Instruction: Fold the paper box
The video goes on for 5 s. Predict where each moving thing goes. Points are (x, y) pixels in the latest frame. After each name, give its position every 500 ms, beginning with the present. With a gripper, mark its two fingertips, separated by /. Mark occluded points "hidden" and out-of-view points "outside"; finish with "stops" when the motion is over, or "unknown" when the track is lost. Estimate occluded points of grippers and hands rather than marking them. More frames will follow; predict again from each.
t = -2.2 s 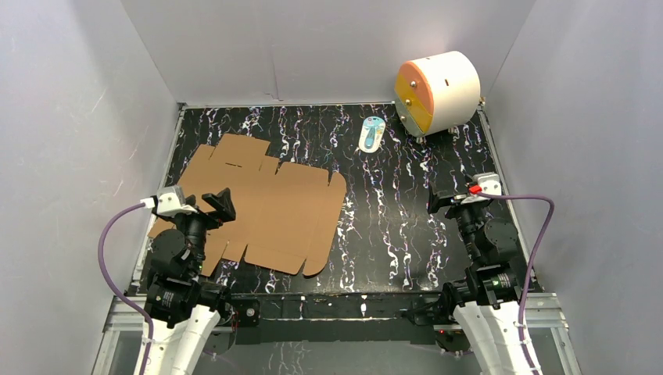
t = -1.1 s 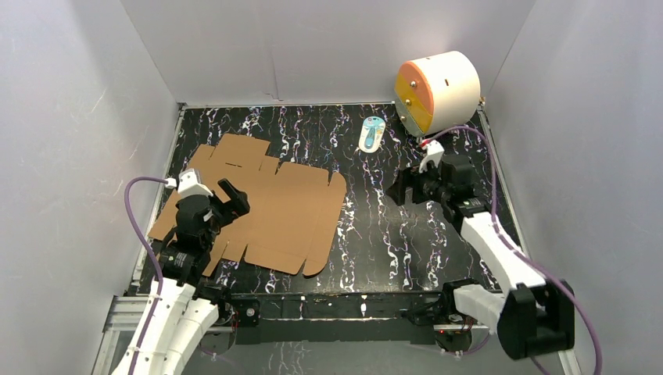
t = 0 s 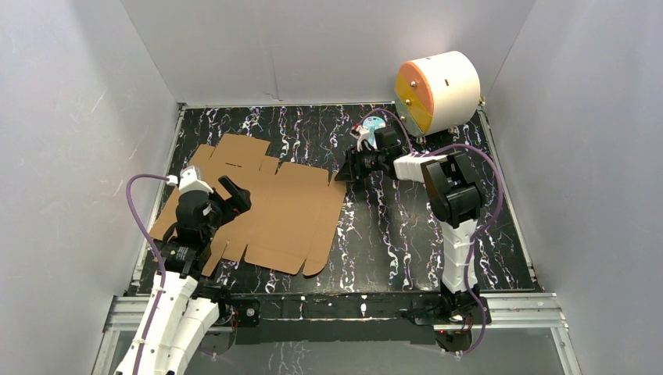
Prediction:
flat brown cardboard box blank: (256, 207) (255, 208) (277, 206) (298, 209) (306, 216) (306, 216) (306, 217) (310, 221) (323, 237) (334, 244) (334, 244)
robot's left gripper: (220, 204)/(247, 190) (223, 203)/(249, 190) (225, 204)/(251, 191) (225, 210)/(250, 194) (232, 204)/(256, 186) (241, 205)/(265, 188) (243, 206)/(267, 190) (248, 210)/(270, 194) (262, 214)/(283, 199) (257, 188)/(277, 171) (260, 180)/(280, 163)
robot's right gripper: (335, 178)/(342, 175) (339, 179)/(339, 179) (368, 186)/(368, 186) (387, 215)/(387, 215) (385, 229)/(394, 230) (356, 186)/(370, 185) (343, 176)/(351, 177) (349, 187)/(349, 187) (375, 211)/(375, 211) (389, 230)/(394, 232) (364, 179)/(380, 180)

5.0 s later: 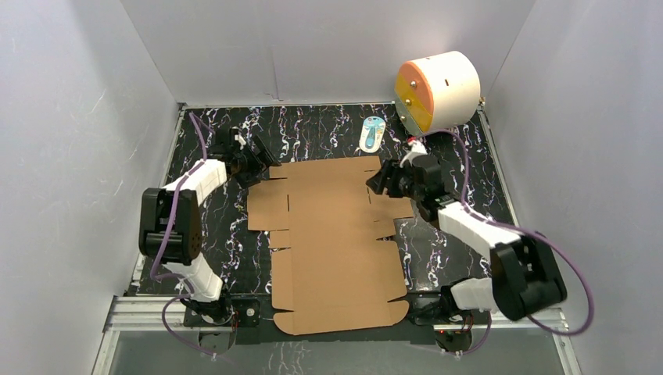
robot's left gripper: (259, 180)/(279, 164) (263, 179)/(281, 164) (273, 170)/(281, 163) (282, 165)/(286, 162) (289, 160)/(293, 159) (289, 161)/(293, 160) (286, 154)/(301, 151) (298, 170)/(316, 165) (297, 171)/(316, 167) stops
robot's right gripper: (367, 181)/(383, 182) (341, 171)/(356, 170) (333, 168)/(347, 167) (330, 164)/(345, 163) (330, 164)/(345, 163) (329, 164)/(345, 163) (344, 152)/(362, 148) (365, 155)/(385, 155) (360, 155)/(378, 156) (359, 157)/(373, 159) (350, 159)/(361, 159)

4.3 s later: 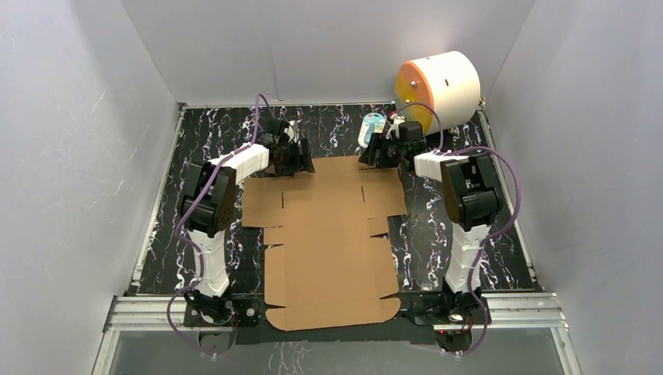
robot's left gripper: (295, 174)/(314, 171) (294, 175)/(313, 171) (294, 175)/(313, 171) (295, 175)/(313, 170) (288, 162)/(310, 156) (240, 180)/(264, 168) (232, 201)/(250, 187) (239, 209)/(250, 201) (247, 204)/(249, 203) (258, 200)/(260, 199) (265, 200)/(267, 200)
robot's right gripper: (359, 159)/(375, 160) (354, 156)/(366, 156) (343, 163)/(357, 162) (340, 162)/(356, 160) (343, 158)/(364, 153) (339, 182)/(359, 176) (330, 196)/(348, 190) (330, 201)/(348, 195) stops

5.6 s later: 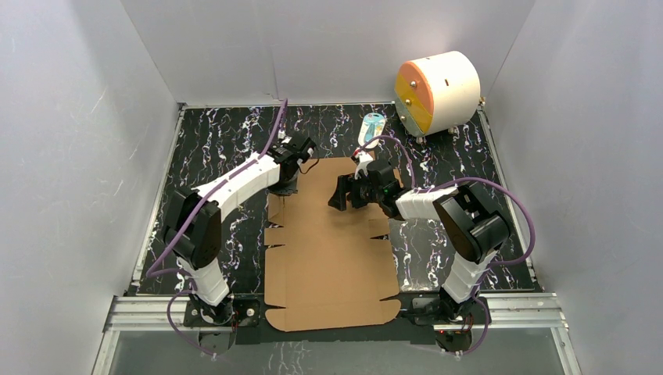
robot's left gripper: (278, 193)/(280, 194) (291, 195)/(294, 195) (296, 194)/(300, 195) (287, 182)/(301, 184) (286, 186)/(307, 184) (303, 195)/(325, 191) (303, 206)/(324, 202) stops
robot's right gripper: (329, 202)/(346, 197) (329, 201)/(346, 197) (329, 202)/(346, 197) (340, 189)/(360, 183) (385, 180)/(407, 180) (397, 191)/(415, 197) (392, 193)/(405, 198) (393, 188)/(399, 190) (391, 194)/(391, 194) (386, 190)/(386, 190) (378, 189)/(378, 189)

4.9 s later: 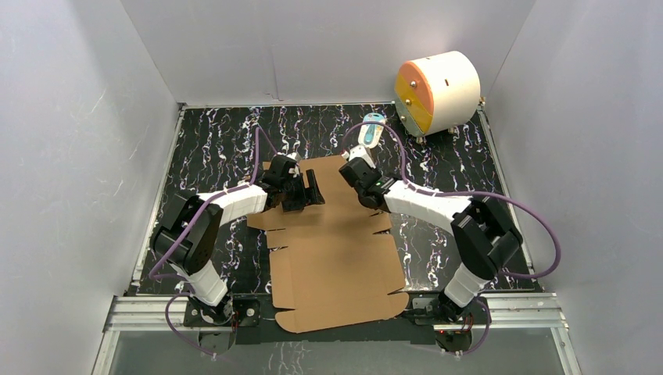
robot's left gripper: (305, 207)/(324, 202) (305, 207)/(324, 201) (307, 207)/(325, 200) (307, 207)/(325, 200) (303, 213)/(323, 206) (282, 211)/(305, 202) (261, 249)/(284, 236) (264, 254)/(287, 240) (272, 249)/(290, 238) (280, 237)/(293, 230) (289, 234)/(301, 229)
robot's right gripper: (378, 190)/(378, 190) (366, 187)/(366, 187) (353, 190)/(354, 189) (342, 193)/(345, 191) (344, 192)/(352, 187) (340, 198)/(357, 188) (319, 228)/(339, 213) (317, 234)/(336, 220) (316, 236)/(336, 222) (314, 234)/(334, 221) (311, 231)/(331, 218)

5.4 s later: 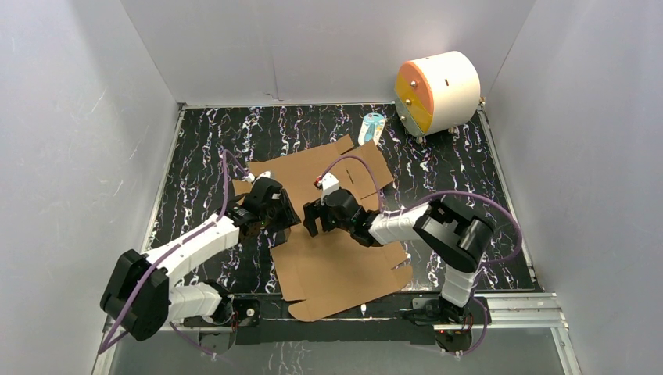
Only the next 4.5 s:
robot's left gripper: (288, 224)/(299, 220) (282, 218)/(296, 213) (287, 210)/(308, 203) (295, 213)/(316, 207) (295, 217)/(316, 211) (297, 217)/(317, 211) (297, 216)/(318, 210) (294, 211)/(316, 204) (256, 184)/(277, 171) (235, 174)/(251, 161)
robot's right gripper: (304, 222)/(324, 211) (308, 218)/(328, 207) (353, 190)/(375, 185) (373, 195)/(387, 195) (373, 200)/(377, 200) (369, 200)/(370, 200) (360, 203)/(361, 202) (361, 201)/(369, 198) (360, 199)/(375, 193) (353, 203)/(374, 192)

